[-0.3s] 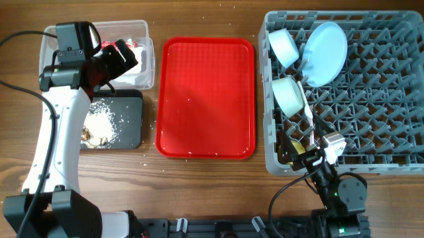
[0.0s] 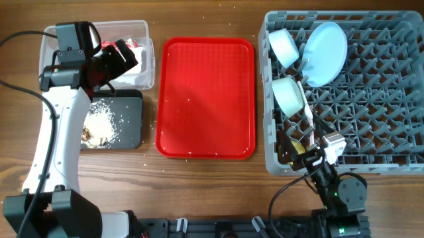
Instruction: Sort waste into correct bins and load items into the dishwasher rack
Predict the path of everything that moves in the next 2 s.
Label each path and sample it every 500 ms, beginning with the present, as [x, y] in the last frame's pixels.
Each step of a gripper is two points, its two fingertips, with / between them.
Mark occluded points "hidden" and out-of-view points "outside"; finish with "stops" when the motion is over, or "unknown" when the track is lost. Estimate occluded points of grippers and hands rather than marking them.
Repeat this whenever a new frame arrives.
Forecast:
robot's left gripper: [106, 72]/[134, 55] [105, 74]/[133, 56] [113, 116]/[141, 109] [112, 128]/[140, 124] [111, 128]/[139, 124]

